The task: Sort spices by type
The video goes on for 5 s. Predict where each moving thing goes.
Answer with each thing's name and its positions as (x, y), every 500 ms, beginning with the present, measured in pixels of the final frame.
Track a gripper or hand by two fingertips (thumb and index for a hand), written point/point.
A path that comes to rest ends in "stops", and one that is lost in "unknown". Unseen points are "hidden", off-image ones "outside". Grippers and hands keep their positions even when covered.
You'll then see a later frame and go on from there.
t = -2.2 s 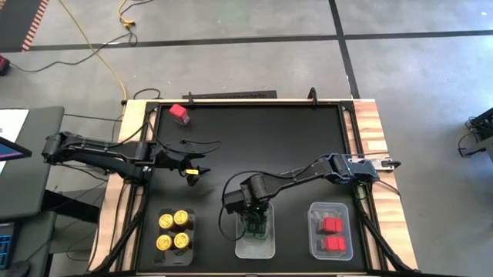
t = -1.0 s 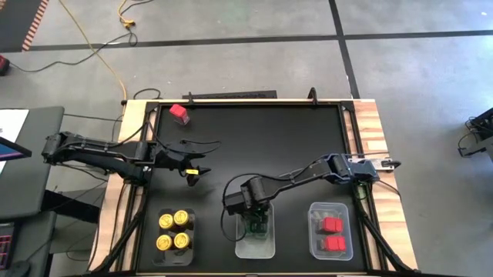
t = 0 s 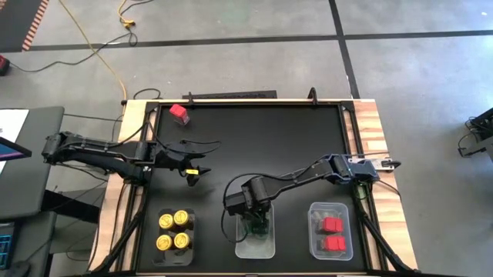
human hand: outside outside outside outside outside (142, 275)/(137, 264) (143, 275)/(137, 264) (147, 270)/(135, 267) (151, 263)/(133, 270) (151, 257)/(129, 265) (148, 250)/(124, 253)
robot's left gripper: (207, 157)/(211, 170) (206, 157)/(210, 170) (206, 157)/(211, 170) (209, 150)/(214, 161) (188, 115)/(199, 123) (183, 101)/(188, 113) (178, 111)/(178, 123) (180, 106)/(180, 119) (185, 105)/(185, 118) (190, 100)/(184, 113) (185, 107)/(179, 119)
robot's right gripper: (262, 222)/(263, 201) (262, 198)/(264, 176) (281, 190)/(289, 171) (277, 170)/(282, 156) (278, 144)/(280, 133) (269, 141)/(271, 134) (268, 142)/(269, 134) (268, 143)/(269, 134) (269, 142)/(270, 132) (269, 143)/(270, 133) (268, 148)/(268, 138)

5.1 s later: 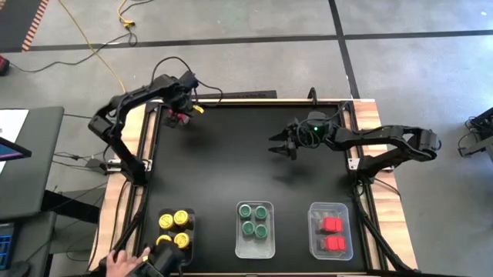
red-lidded spice jar: (180, 115) (178, 116) (182, 118) (206, 127) (236, 141) (253, 151) (257, 155) stops
robot's left gripper: (184, 108)/(178, 119) (179, 108)/(174, 119) (182, 111)/(178, 119) (206, 116)/(204, 126) (236, 133)/(235, 143) (251, 147)/(251, 158) (257, 150)/(258, 160) (257, 148)/(259, 161) (253, 143)/(253, 157) (254, 142)/(254, 155) (235, 131)/(238, 145)
robot's right gripper: (268, 149)/(268, 139) (268, 149)/(268, 140) (268, 149)/(268, 140) (268, 149)/(269, 141) (281, 153)/(280, 146) (297, 159)/(297, 150) (297, 159)/(297, 150) (297, 159)/(297, 150) (297, 159)/(297, 150) (292, 145)/(296, 137) (278, 146)/(284, 134)

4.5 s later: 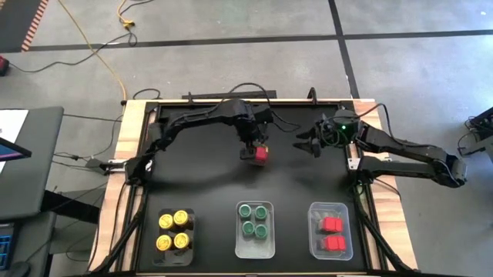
red-lidded spice jar: (260, 156) (260, 156) (260, 156) (260, 156) (259, 157) (257, 156) (259, 152) (286, 161) (316, 182) (328, 199) (329, 205)
robot's left gripper: (254, 142)/(254, 155) (235, 131)/(238, 145) (203, 125)/(209, 138) (196, 130)/(202, 143) stops
robot's right gripper: (292, 145)/(296, 137) (278, 146)/(284, 134) (254, 152)/(258, 136) (252, 159)/(255, 143) (256, 162)/(259, 147) (256, 161)/(258, 151) (256, 158)/(259, 147) (285, 166)/(287, 154) (321, 185)/(322, 172) (336, 205)/(335, 191) (336, 214)/(335, 200)

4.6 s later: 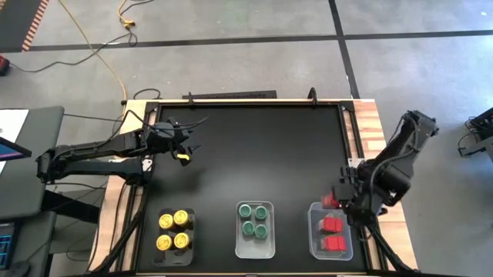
red-lidded spice jar: (330, 202) (329, 206) (328, 210) stops
robot's left gripper: (195, 131)/(201, 144) (195, 131)/(201, 144) (195, 131)/(201, 145) (195, 131)/(201, 145) (195, 131)/(201, 145) (195, 131)/(201, 145) (195, 131)/(201, 145) (195, 131)/(201, 145) (195, 131)/(201, 145) (195, 131)/(201, 145) (205, 148)/(206, 163)
robot's right gripper: (337, 207)/(336, 193) (336, 215)/(335, 201) (334, 217)/(334, 204) (330, 219)/(330, 206) (330, 221)/(330, 206) (331, 220)/(331, 204) (331, 220)/(330, 204) (331, 220)/(330, 204) (333, 215)/(331, 199) (314, 207)/(315, 192) (291, 190)/(295, 176)

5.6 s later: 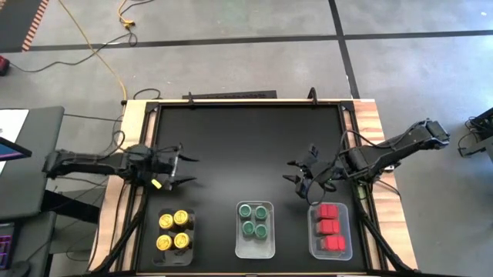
robot's right gripper: (283, 177)/(287, 164) (281, 172)/(286, 159) (281, 172)/(286, 159) (274, 171)/(276, 159) (291, 168)/(291, 156) (303, 165)/(302, 154) (310, 174)/(308, 163) (309, 178)/(307, 166) stops

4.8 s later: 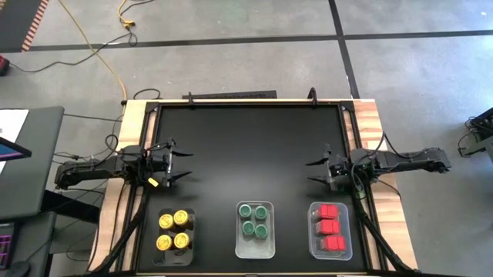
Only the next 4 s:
human hand: outside outside outside outside outside (2, 262)/(12, 259) (3, 271)/(15, 263) (5, 275)/(19, 266) (6, 275)/(21, 268)

